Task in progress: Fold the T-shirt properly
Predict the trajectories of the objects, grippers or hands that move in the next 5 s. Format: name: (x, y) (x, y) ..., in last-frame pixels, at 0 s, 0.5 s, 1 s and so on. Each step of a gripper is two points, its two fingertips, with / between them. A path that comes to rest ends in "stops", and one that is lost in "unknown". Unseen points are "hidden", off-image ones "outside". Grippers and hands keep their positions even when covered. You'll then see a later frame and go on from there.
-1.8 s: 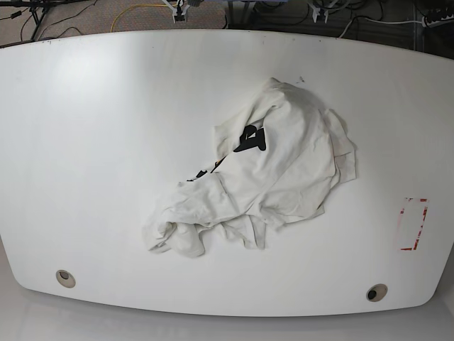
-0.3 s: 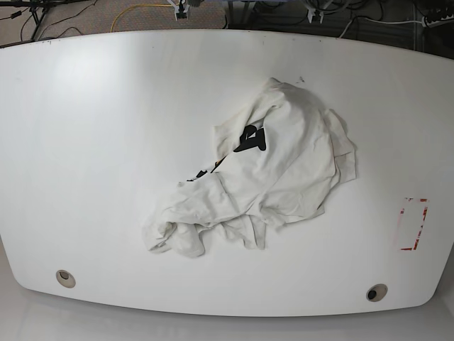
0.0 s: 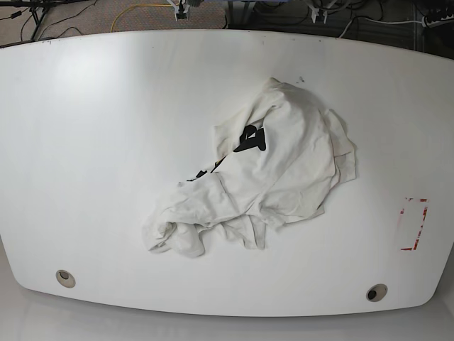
robot's left gripper: outside (318, 0)/outside (318, 1)/outside (318, 0)/outside outside (318, 2)/(300, 0) (321, 15)/(303, 14) (322, 15)/(304, 14) (327, 12)/(308, 10) (325, 19)/(306, 17) (327, 9)/(307, 7)
robot's right gripper: outside outside outside outside outside outside outside (191, 1)/(185, 0) (185, 2)/(179, 2) (185, 3)/(180, 3) outside

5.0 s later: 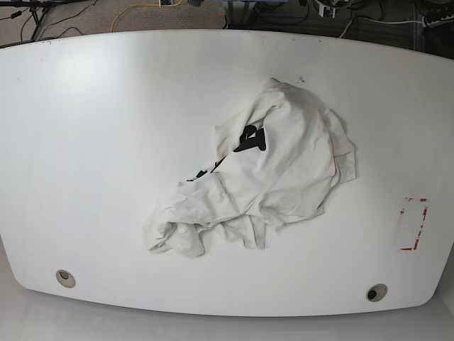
robot's left gripper: (327, 9)/(307, 7) (334, 3)/(313, 0) (338, 9)/(316, 5) (355, 15)/(331, 10) (358, 17)/(333, 11) (376, 36)/(349, 31) (382, 45)/(354, 42) (400, 69)/(370, 66) (406, 88)/(377, 86) (405, 100)/(375, 99) (401, 127)/(370, 126)
robot's right gripper: outside outside outside outside outside (142, 11)/(135, 11) (140, 17)/(133, 17) (139, 37)/(131, 37) (144, 80)/(136, 80) (146, 107)/(137, 106) (136, 139)/(128, 138)

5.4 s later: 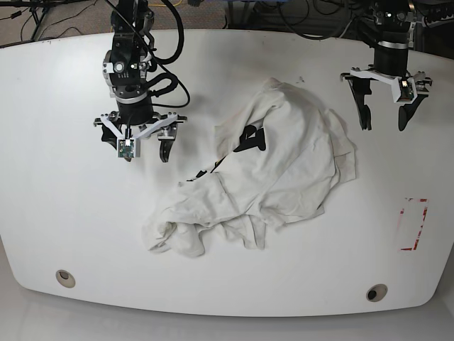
robot's left gripper: (402, 129)/(370, 129) (399, 136)/(368, 137) (403, 158)/(371, 159) (406, 164)/(374, 165) (404, 150)/(373, 152) (401, 145)/(371, 145) (400, 141)/(369, 142) (405, 142)/(375, 143) (418, 138)/(387, 141) (420, 132)/(392, 136) (399, 119)/(381, 120)
robot's right gripper: (159, 158)/(132, 156) (168, 162)/(140, 157) (199, 196)/(167, 192) (195, 208)/(155, 211) (186, 215)/(153, 218) (213, 201)/(178, 210) (234, 191)/(201, 205) (212, 215)/(180, 227) (154, 211)/(124, 221) (195, 156)/(170, 173) (228, 123)/(205, 146)

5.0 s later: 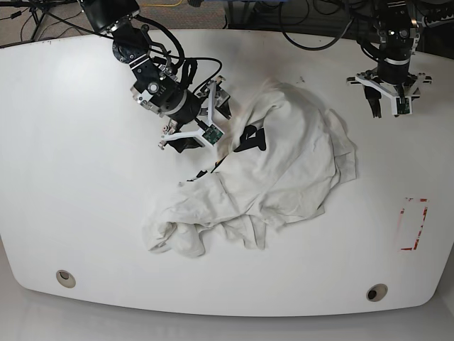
white T-shirt with black print: (257, 173) (257, 173) (257, 173) (257, 173) (257, 172) (257, 169) (255, 163) (255, 161) (259, 165) (255, 164) (243, 156)
robot's left gripper: (399, 119)/(381, 120) (421, 117)/(397, 118) (415, 123)/(390, 122) (406, 118)/(381, 115) (404, 118)/(379, 114) (405, 118)/(381, 115) (406, 123)/(381, 120) (405, 128)/(381, 125) (405, 128)/(380, 125) (404, 126)/(380, 122) (403, 130)/(378, 127)
robot's right gripper: (228, 123)/(205, 146) (240, 127)/(216, 151) (230, 140)/(207, 164) (233, 173)/(208, 190) (231, 157)/(208, 175) (227, 145)/(206, 165) (225, 133)/(201, 153) (233, 135)/(223, 144) (236, 151)/(235, 152) (238, 151)/(237, 152) (211, 144)/(210, 145)

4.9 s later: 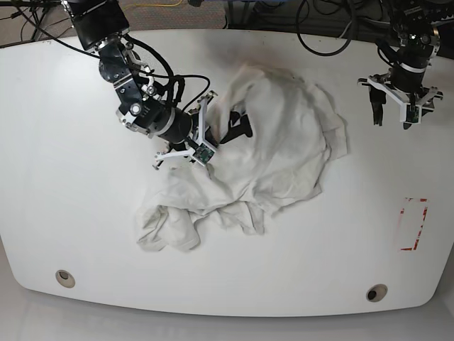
white T-shirt with black print: (245, 156) (235, 155) (224, 153) stops
robot's left gripper: (405, 129)/(380, 126) (403, 133)/(378, 130) (401, 141)/(376, 139) (399, 146)/(374, 143) (402, 131)/(377, 129) (407, 115)/(383, 112) (397, 105)/(372, 99) (397, 95)/(373, 89) (398, 98)/(374, 92) stops
robot's right gripper: (214, 147)/(213, 148) (200, 141)/(199, 142) (187, 159)/(176, 168) (168, 218)/(140, 235) (136, 206)/(109, 218) (99, 203)/(71, 206) (116, 200)/(89, 201) (141, 188)/(115, 191) (142, 187)/(116, 190) (135, 185)/(108, 189) (134, 193)/(106, 200)

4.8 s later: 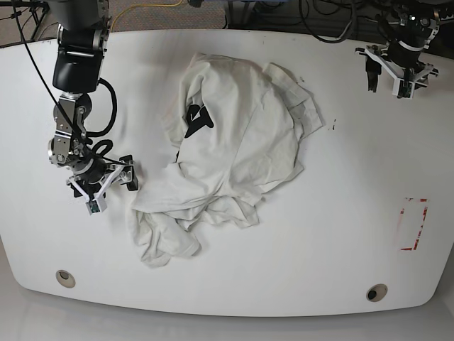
robot's left gripper: (398, 98)/(374, 93) (398, 99)/(374, 93) (398, 100)/(374, 94) (398, 103)/(374, 97) (398, 103)/(374, 98) (398, 103)/(374, 98) (398, 103)/(374, 98) (398, 103)/(374, 98) (397, 104)/(373, 98) (380, 124)/(344, 113) (352, 138)/(315, 122)
robot's right gripper: (135, 190)/(107, 196) (128, 201)/(99, 209) (137, 200)/(105, 209) (162, 167)/(130, 179) (174, 143)/(143, 156) (176, 136)/(146, 148) (188, 129)/(159, 142) (189, 129)/(168, 139) (183, 132)/(181, 133) (178, 129)/(177, 130) (178, 132)/(176, 133)

